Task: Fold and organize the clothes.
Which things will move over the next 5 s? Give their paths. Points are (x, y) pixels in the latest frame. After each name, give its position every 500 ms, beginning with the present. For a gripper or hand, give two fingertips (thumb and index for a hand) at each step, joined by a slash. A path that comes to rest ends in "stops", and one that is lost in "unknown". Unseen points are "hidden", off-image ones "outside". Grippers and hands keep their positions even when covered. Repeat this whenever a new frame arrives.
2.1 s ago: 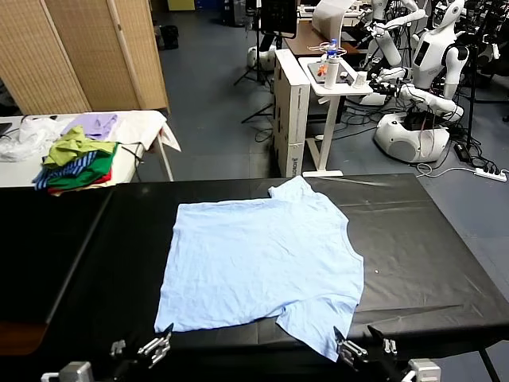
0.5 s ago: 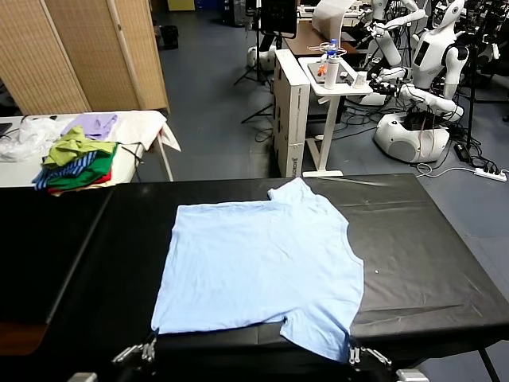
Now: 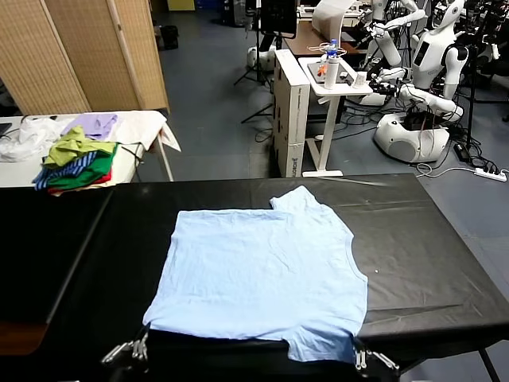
light blue t-shirt: (263, 275) (263, 257) (261, 251) (262, 249) (262, 249) (262, 249) (262, 249) (262, 249) (262, 249) (262, 249) (259, 256)
robot's left gripper: (152, 319)/(155, 318) (156, 287)/(159, 287) (158, 273)/(161, 273) (159, 270)/(162, 270) (161, 266)/(164, 266) (167, 262)/(170, 263) (156, 262)/(175, 263) (147, 276)/(179, 276) (149, 282)/(178, 281) (166, 289)/(169, 289) (156, 296)/(159, 297)
robot's right gripper: (352, 301)/(349, 301) (343, 269)/(340, 269) (338, 253)/(335, 253) (337, 249)/(335, 249) (339, 252)/(336, 252) (339, 254)/(337, 254) (362, 263)/(331, 268) (369, 282)/(338, 287) (357, 287)/(340, 290) (350, 288)/(347, 289) (356, 294)/(353, 295)

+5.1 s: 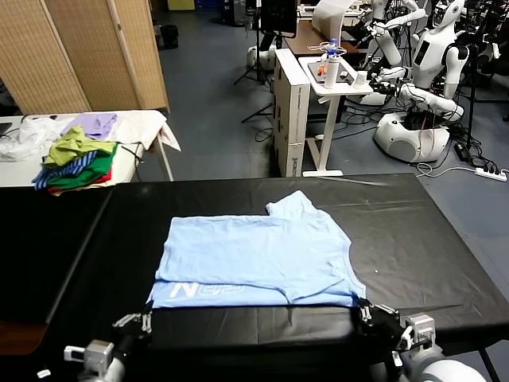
light blue t-shirt: (258, 258) (257, 269) (255, 273) (255, 273) (255, 273) (255, 273) (255, 273) (255, 273) (255, 272) (255, 271) (254, 277)
human hand: outside outside outside outside (506, 192)/(495, 208) (506, 194)/(495, 210) (507, 197)/(495, 214) (507, 201)/(495, 217) (507, 202)/(499, 217) outside outside
robot's left gripper: (155, 300)/(158, 301) (151, 316)/(154, 317) (130, 320)/(159, 324) (134, 278)/(168, 276) (141, 235)/(170, 232) (150, 225)/(176, 224) (156, 231)/(181, 230) (163, 234)/(178, 233) (169, 234)/(172, 234) (163, 232)/(165, 232) (168, 242)/(170, 243)
robot's right gripper: (357, 296)/(354, 296) (356, 311)/(352, 313) (371, 302)/(338, 313) (371, 237)/(339, 245) (344, 210)/(316, 216) (329, 204)/(303, 208) (324, 206)/(300, 211) (313, 209)/(305, 211) (311, 201)/(308, 202) (320, 203)/(318, 203) (333, 226)/(330, 227)

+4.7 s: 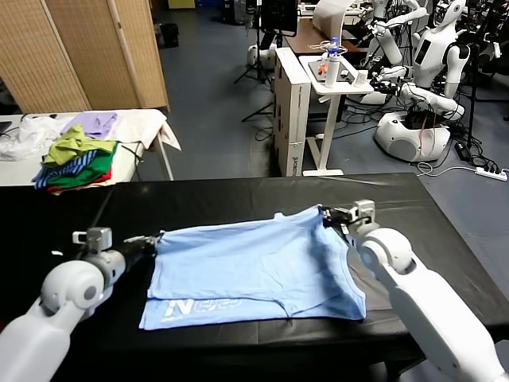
light blue t-shirt: (255, 271) (254, 281) (255, 286) stops
robot's left gripper: (165, 233)/(167, 233) (167, 251)/(169, 251) (161, 279)/(164, 279) (161, 286)/(164, 286) (159, 285)/(162, 286) (149, 287)/(166, 288) (130, 261)/(162, 261) (141, 255)/(171, 255) (154, 260)/(182, 261) (163, 260)/(181, 260) (167, 261)/(169, 261)
robot's right gripper: (325, 210)/(323, 210) (335, 246)/(333, 247) (336, 270)/(333, 271) (334, 271)/(331, 272) (332, 273)/(330, 274) (342, 268)/(323, 274) (356, 243)/(326, 249) (347, 238)/(319, 243) (347, 237)/(319, 241) (340, 239)/(321, 242) (336, 240)/(333, 241)

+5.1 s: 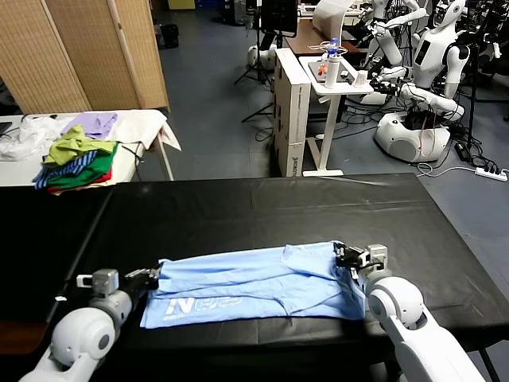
light blue t-shirt: (254, 285) (254, 285) (254, 285) (254, 285) (254, 285) (253, 285) (251, 284) (208, 286) (191, 286) (220, 286) (229, 286)
robot's left gripper: (165, 262)/(168, 262) (156, 260)/(168, 260) (136, 270)/(167, 268) (139, 284)/(170, 279) (145, 291)/(172, 285) (162, 291)/(170, 289) (161, 285)/(166, 285) (120, 274)/(125, 275) (100, 263)/(106, 264) (185, 267)/(190, 267) (242, 263)/(247, 264)
robot's right gripper: (336, 240)/(334, 240) (350, 237)/(331, 239) (368, 234)/(338, 238) (369, 235)/(339, 239) (365, 233)/(335, 236) (362, 230)/(332, 233) (363, 230)/(333, 232) (366, 229)/(336, 231) (366, 233)/(336, 235) (387, 241)/(355, 242) (397, 256)/(365, 255)

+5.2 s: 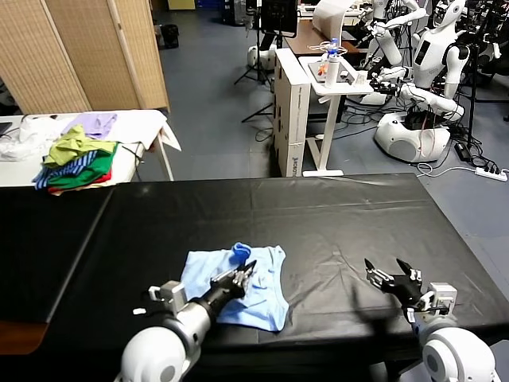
light blue t-shirt: (233, 286) (234, 287) (234, 288) (234, 288) (234, 288) (234, 288) (234, 288) (234, 288) (214, 287) (165, 283) (117, 279)
robot's left gripper: (253, 261)/(257, 262) (261, 266)/(265, 266) (266, 271)/(277, 271) (236, 253)/(264, 253) (188, 253)/(219, 255) (174, 257)/(205, 257) (176, 269)/(204, 265) (178, 276)/(203, 269) (192, 275)/(196, 274) (162, 268)/(166, 267) (67, 247)/(72, 248)
robot's right gripper: (397, 256)/(364, 255) (395, 257)/(362, 256) (380, 257)/(349, 259) (336, 256)/(307, 265) (295, 263)/(268, 278) (305, 252)/(276, 265) (344, 240)/(313, 247) (350, 236)/(318, 243) (350, 235)/(318, 242) (349, 235)/(318, 241) (332, 238)/(302, 245)

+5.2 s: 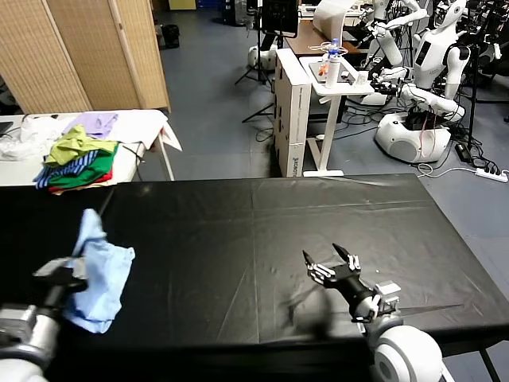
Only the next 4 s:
light blue t-shirt: (97, 277) (149, 288) (164, 291) (170, 292) (176, 293) (231, 282) (258, 277) stops
robot's left gripper: (66, 240)/(71, 241) (177, 263)/(181, 262) (210, 277)/(239, 278) (175, 264)/(211, 267) (163, 268)/(199, 269) (157, 269)/(193, 269) (161, 270)/(196, 268) (154, 275)/(190, 273) (142, 298)/(180, 296)
robot's right gripper: (332, 241)/(301, 247) (343, 245)/(312, 251) (301, 270)/(273, 276) (254, 286)/(227, 293) (227, 289)/(215, 292) (261, 280)/(259, 280) (317, 263)/(306, 265) (345, 259)/(316, 265) (371, 253)/(337, 261)

